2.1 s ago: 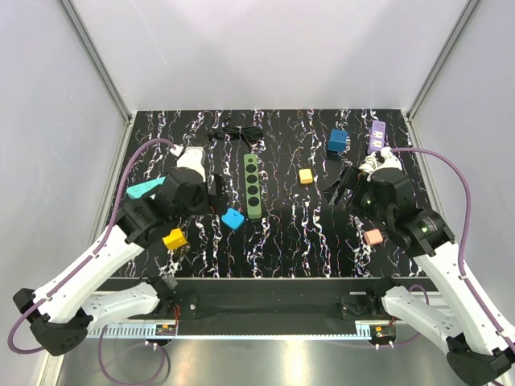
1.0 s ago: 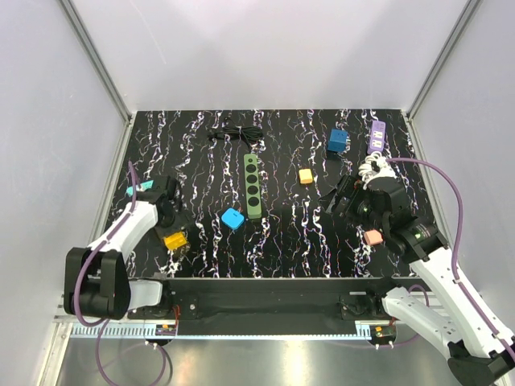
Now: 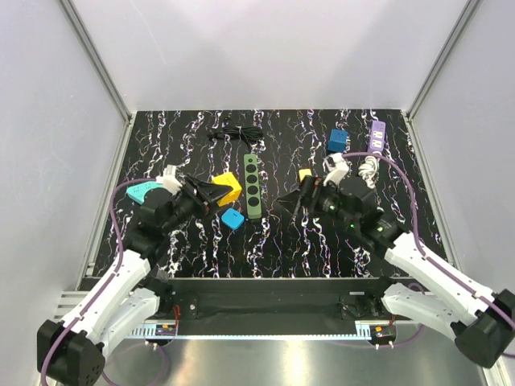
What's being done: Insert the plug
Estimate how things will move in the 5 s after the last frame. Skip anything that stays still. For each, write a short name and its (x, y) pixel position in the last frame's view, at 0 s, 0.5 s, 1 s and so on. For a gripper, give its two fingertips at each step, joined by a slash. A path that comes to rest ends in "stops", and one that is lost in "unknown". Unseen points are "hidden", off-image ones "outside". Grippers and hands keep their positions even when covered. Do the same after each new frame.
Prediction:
yellow cube plug adapter: (227, 187) (236, 181) (242, 176) (245, 176) (260, 185) (284, 216) (288, 248) (292, 245) (295, 233) (292, 217) (279, 197)
green power strip: (253, 186) (253, 186) (253, 186) (253, 186) (253, 186) (253, 186) (253, 186) (253, 186) (253, 186) (259, 189) (269, 196)
bundled black cord: (237, 133) (237, 133) (237, 133) (237, 133) (237, 133) (237, 133) (237, 133) (237, 133) (237, 133) (260, 141) (290, 153)
robot's left gripper: (227, 198)/(231, 187) (242, 191)/(240, 176) (247, 189)/(245, 173) (250, 187)/(248, 171) (255, 201)/(257, 185) (225, 197)/(240, 188) (224, 202)/(239, 193) (235, 172)/(235, 172) (241, 160)/(241, 160) (265, 170)/(265, 170) (237, 161)/(243, 159)
robot's right gripper: (278, 199)/(297, 199) (247, 184)/(271, 171) (234, 190)/(256, 174) (234, 182)/(252, 170) (251, 197)/(267, 183) (274, 233)/(279, 218) (291, 262)/(285, 244) (288, 254)/(287, 236) (289, 241)/(296, 226) (289, 230)/(301, 218) (267, 199)/(283, 189)

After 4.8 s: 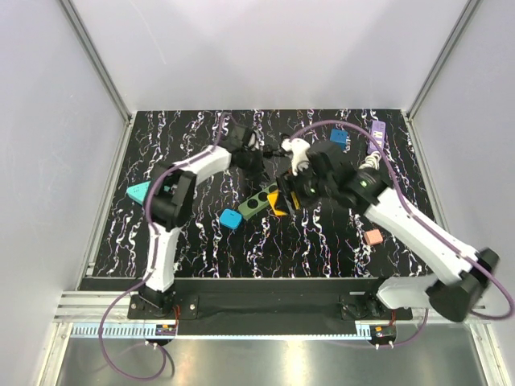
yellow cube plug adapter: (282, 201) (275, 191) (289, 175) stops
robot's left gripper: (268, 179)/(268, 179) (193, 180)/(215, 169) (191, 204)/(214, 196) (194, 204)/(218, 198) stops
robot's right gripper: (276, 206)/(292, 196) (268, 195)/(283, 185) (283, 181)/(296, 172) (281, 185)/(292, 178) (283, 180)/(295, 173) (283, 180)/(295, 173) (281, 179)/(294, 173) stops

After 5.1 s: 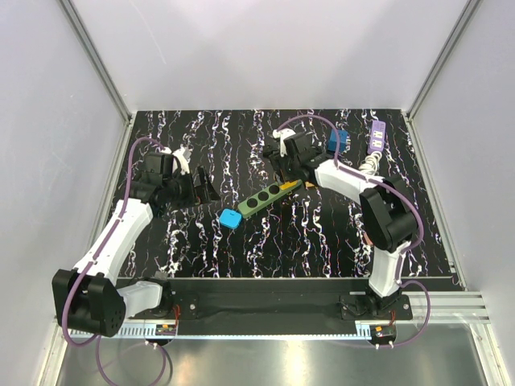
robot's left gripper: (196, 204)/(219, 198) (196, 205)/(220, 199) (198, 205)/(221, 200) (198, 205)/(221, 200) (197, 205)/(220, 200) (196, 205)/(220, 200) (195, 204)/(219, 199) (196, 204)/(219, 199) (195, 204)/(219, 199) (200, 212)/(225, 208) (212, 220)/(238, 220)
robot's right gripper: (279, 181)/(294, 174) (278, 182)/(293, 176) (277, 183)/(292, 178) (275, 183)/(291, 178) (273, 181)/(289, 177) (274, 182)/(291, 179) (278, 195)/(302, 187) (290, 165)/(291, 164) (290, 189)/(291, 189) (282, 182)/(302, 178) (285, 200)/(309, 194)

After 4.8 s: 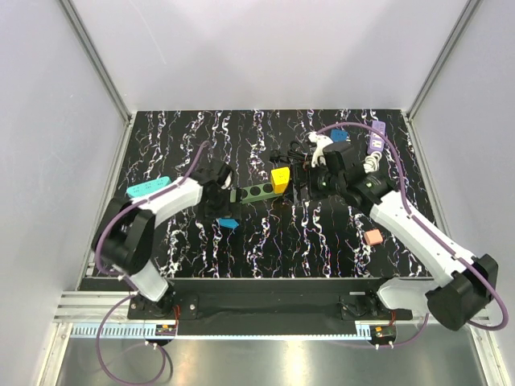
flat light blue plug: (229, 219) (228, 219) (231, 220) (231, 220) (231, 220) (231, 220) (246, 215) (261, 198) (259, 194) (258, 191) (257, 189)
robot's left gripper: (213, 221)/(239, 221) (218, 222)/(239, 222) (221, 212)/(247, 212) (218, 218)/(242, 221) (218, 228)/(244, 225) (219, 225)/(241, 217) (239, 222)/(254, 213) (259, 200)/(269, 185) (259, 201)/(266, 184) (259, 193)/(263, 175) (258, 190)/(262, 172)
robot's right gripper: (284, 195)/(309, 189) (286, 202)/(309, 196) (287, 207)/(310, 201) (290, 210)/(313, 203) (290, 212)/(312, 206) (292, 218)/(314, 214) (284, 218)/(302, 216) (265, 202)/(276, 199) (257, 190)/(266, 188) (257, 182)/(261, 182) (254, 178)/(260, 178)

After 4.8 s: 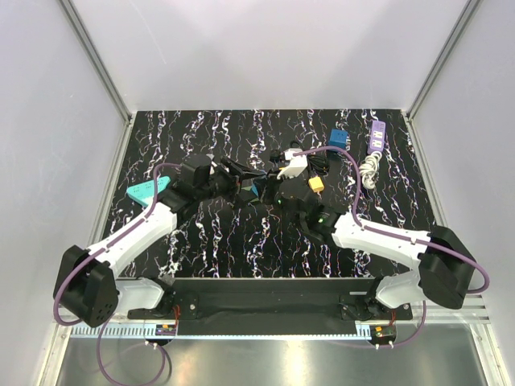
flat light blue plug: (257, 190) (256, 188) (269, 187) (294, 188) (289, 193) (281, 197) (269, 202) (261, 200) stops
green power strip: (265, 191) (265, 191) (265, 191) (265, 191) (264, 192) (265, 195) (267, 202) stops
robot's left gripper: (259, 192)/(263, 174) (258, 189)/(260, 171) (257, 191)/(266, 169) (218, 172)/(220, 171) (223, 188)/(223, 188) (233, 199)/(233, 199) (233, 216)/(233, 216) (200, 203)/(223, 195) (190, 209)/(215, 201) stops
robot's right gripper: (256, 180)/(261, 180) (253, 176)/(259, 176) (260, 178)/(264, 178) (292, 189)/(296, 190) (288, 196)/(293, 196) (277, 190)/(281, 190) (262, 195)/(266, 196) (256, 199)/(260, 200) (261, 197)/(265, 199) stops

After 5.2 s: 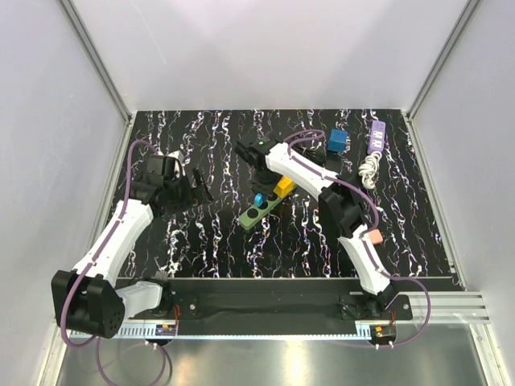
robot's left gripper: (187, 208)/(212, 200) (186, 208)/(211, 199) (186, 208)/(211, 199) (186, 208)/(211, 199) (186, 208)/(211, 199) (186, 208)/(211, 199) (185, 207)/(210, 199) (185, 207)/(210, 199) (185, 207)/(210, 198) (183, 205)/(208, 197) (177, 205)/(202, 193)
robot's right gripper: (263, 198)/(266, 200) (263, 198)/(266, 200) (262, 198)/(265, 200) (263, 200)/(266, 202) (262, 200)/(265, 202) (263, 200)/(266, 202) (262, 200)/(265, 202) (262, 202)/(265, 204) (262, 201)/(265, 204) (252, 190)/(269, 203) (256, 185)/(282, 198)

